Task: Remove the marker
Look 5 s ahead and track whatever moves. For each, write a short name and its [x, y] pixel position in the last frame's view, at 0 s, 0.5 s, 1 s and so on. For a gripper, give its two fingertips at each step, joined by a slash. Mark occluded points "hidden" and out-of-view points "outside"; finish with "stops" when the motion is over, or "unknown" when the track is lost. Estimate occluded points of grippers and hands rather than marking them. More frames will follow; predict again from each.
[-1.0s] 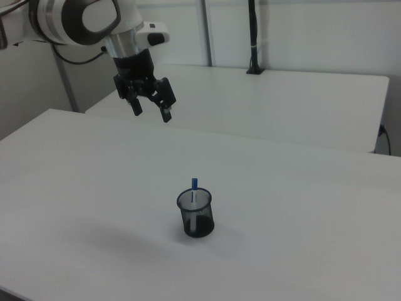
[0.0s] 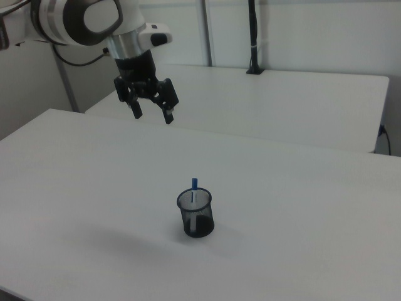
blue and white marker: [194, 205] [194, 205] [193, 205] [193, 206] [179, 189] [159, 163] [143, 154] [135, 177] [130, 196] [132, 198] [133, 199]
black mesh pen holder: [196, 213] [196, 213] [196, 213] [195, 213] [193, 212] [189, 211] stops
gripper: [170, 121]/[141, 117] [195, 152]/[163, 148] [210, 185]/[183, 182] [204, 187]/[188, 184] [198, 185]/[192, 184] [185, 141]/[179, 140] [146, 140]/[140, 138] [140, 175]/[136, 173] [143, 181]/[139, 180] [149, 181]/[132, 175] [150, 138]/[129, 131]

